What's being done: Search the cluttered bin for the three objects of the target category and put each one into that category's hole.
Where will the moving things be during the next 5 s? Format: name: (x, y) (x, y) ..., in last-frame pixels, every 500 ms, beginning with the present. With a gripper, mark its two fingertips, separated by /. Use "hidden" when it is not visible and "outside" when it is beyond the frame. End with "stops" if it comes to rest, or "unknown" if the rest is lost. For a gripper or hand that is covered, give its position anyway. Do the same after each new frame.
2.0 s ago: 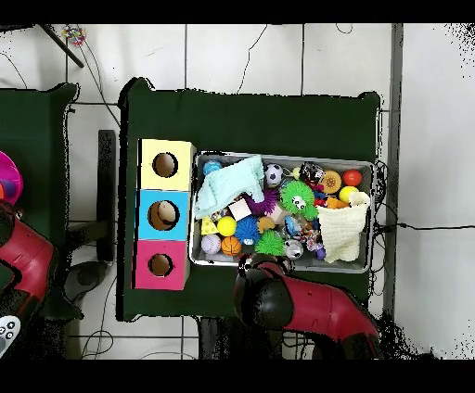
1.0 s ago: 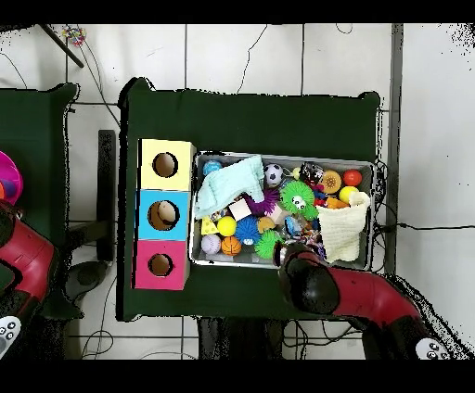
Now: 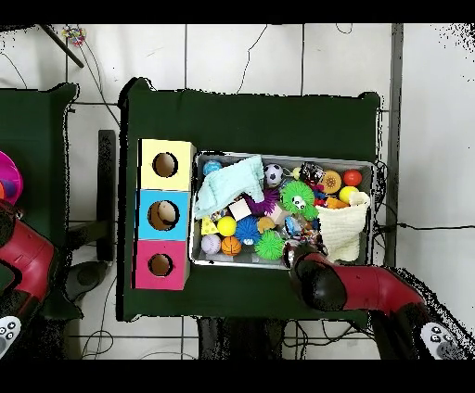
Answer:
gripper: (293, 244)/(307, 241) (294, 237)/(308, 234) (297, 235)/(310, 231) (298, 240)/(312, 236) (304, 241)/(317, 238) (312, 244)/(326, 241) (318, 247)/(331, 245) (317, 248)/(331, 245) (318, 247)/(331, 245) (317, 246)/(331, 244) (314, 244)/(328, 242)

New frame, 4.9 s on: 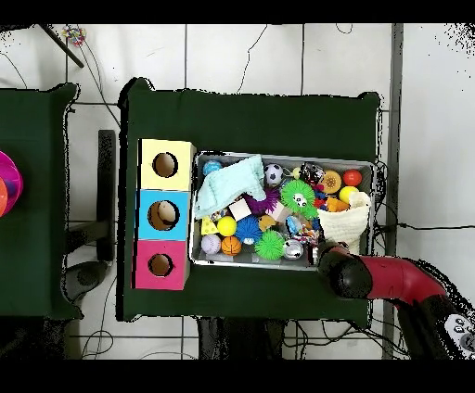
gripper: (315, 244)/(328, 242) (314, 245)/(327, 243) (313, 244)/(327, 242) (313, 244)/(327, 242) (314, 243)/(327, 241) (320, 242)/(320, 242) (316, 241)/(316, 241) (296, 245)/(296, 245) (281, 243)/(281, 243) (280, 238)/(280, 238) (275, 239)/(285, 237)

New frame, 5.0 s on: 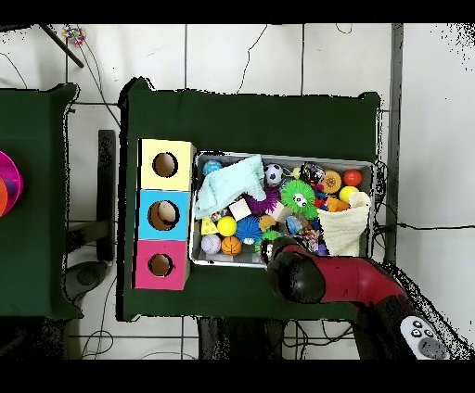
gripper: (274, 239)/(286, 237) (281, 241)/(294, 239) (286, 241)/(299, 239) (287, 241)/(300, 238) (290, 241)/(303, 238) (292, 240)/(305, 239) (286, 239)/(299, 237) (283, 246)/(296, 242) (290, 246)/(303, 242) (296, 245)/(310, 241) (309, 249)/(323, 245)

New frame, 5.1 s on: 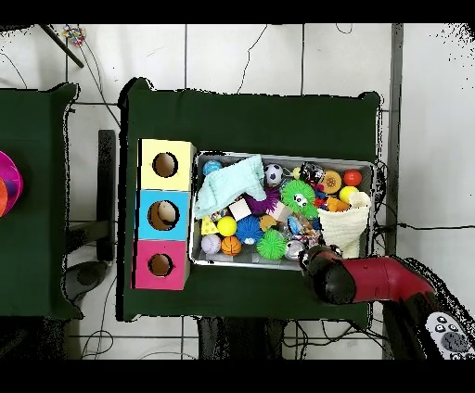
small pink figurine: (311, 239) (311, 239) (311, 239) (311, 239) (311, 238) (308, 234) (304, 232) (301, 226) (300, 224) (299, 218) (298, 215)
shiny silver ball: (295, 250) (295, 250) (295, 250) (295, 250) (294, 249) (288, 246) (279, 243) (276, 238) (275, 237) (278, 235) (281, 236)
green spiky ball: (272, 245) (272, 245) (272, 245) (272, 245) (271, 245) (267, 246) (260, 248) (258, 249) (258, 249) (260, 249) (262, 247)
green spiky toy with eyes: (298, 198) (298, 198) (298, 198) (298, 198) (298, 198) (298, 198) (298, 197) (298, 195) (298, 194) (298, 189) (297, 186)
blue toy in clear wrapper: (297, 224) (297, 224) (297, 224) (297, 224) (297, 224) (295, 223) (293, 221) (292, 218) (292, 215) (292, 210) (291, 206)
gripper: (311, 250)/(324, 246) (316, 253)/(330, 250) (312, 253)/(324, 249) (309, 254)/(322, 250) (311, 251)/(325, 248) (305, 246)/(318, 244) (295, 238)/(308, 235) (289, 227)/(302, 224) (288, 225)/(302, 222) (289, 220)/(302, 216) (290, 213)/(304, 210)

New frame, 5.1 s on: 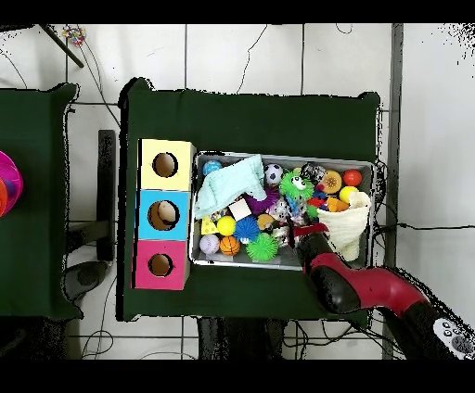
small pink figurine: (298, 215) (298, 213) (293, 212) (279, 217) (281, 217) (270, 216) (226, 214) (170, 213) (142, 197) (146, 176) (161, 157)
gripper: (293, 212)/(300, 211) (297, 209)/(297, 209) (291, 208)/(291, 208) (276, 212)/(276, 212) (286, 215)/(286, 215) (268, 218)/(268, 218) (210, 213)/(210, 213) (158, 209)/(158, 209) (140, 187)/(140, 187) (160, 166)/(160, 166) (168, 153)/(168, 153)

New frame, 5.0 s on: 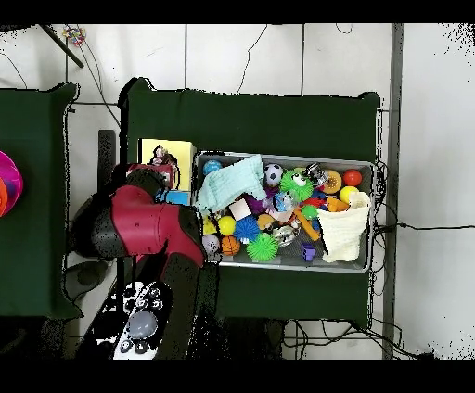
small pink figurine: (161, 157) (164, 157) (167, 159) (169, 158) (170, 156) (171, 156) (170, 155) (169, 156) (167, 160) stops
gripper: (168, 154)/(168, 154) (170, 155)/(170, 155) (174, 157)/(174, 157) (175, 155)/(175, 155) (175, 155)/(175, 155) (175, 155)/(175, 155) (175, 155)/(175, 155) (174, 156)/(174, 156) (172, 163)/(172, 163) stops

